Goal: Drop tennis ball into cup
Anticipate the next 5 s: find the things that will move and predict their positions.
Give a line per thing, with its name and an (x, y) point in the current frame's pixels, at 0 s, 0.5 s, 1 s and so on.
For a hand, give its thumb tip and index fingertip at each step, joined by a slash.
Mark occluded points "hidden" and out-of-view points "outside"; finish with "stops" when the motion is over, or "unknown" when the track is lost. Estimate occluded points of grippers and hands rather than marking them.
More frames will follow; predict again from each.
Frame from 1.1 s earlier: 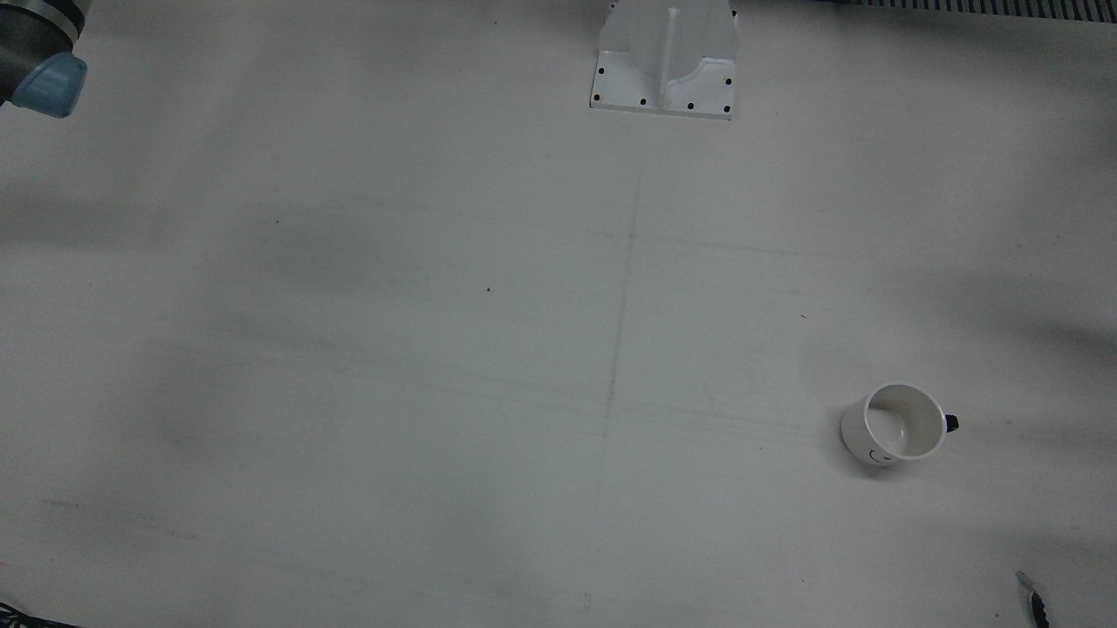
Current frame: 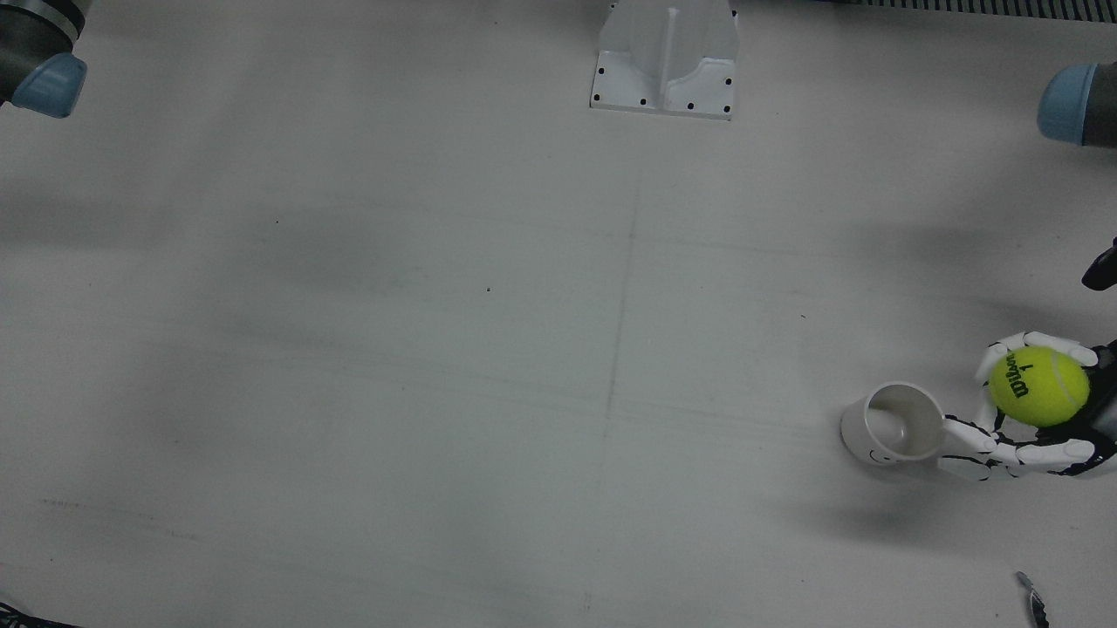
yellow tennis ball: (1038, 386) (1029, 382) (1023, 379) (1024, 376) (1026, 373) (1027, 373) (1029, 375) (1033, 376) (1023, 382) (973, 401) (923, 419)
five-fingered robot hand: (979, 379)/(948, 422) (972, 371)/(960, 487) (967, 362)/(970, 532) (969, 347)/(973, 531) (970, 331)/(976, 531) (982, 325)/(977, 531) (998, 323)/(976, 532) (1007, 323)/(979, 530) (1022, 327)/(989, 533) (1051, 342)/(1021, 549) (1080, 357)/(1052, 564)

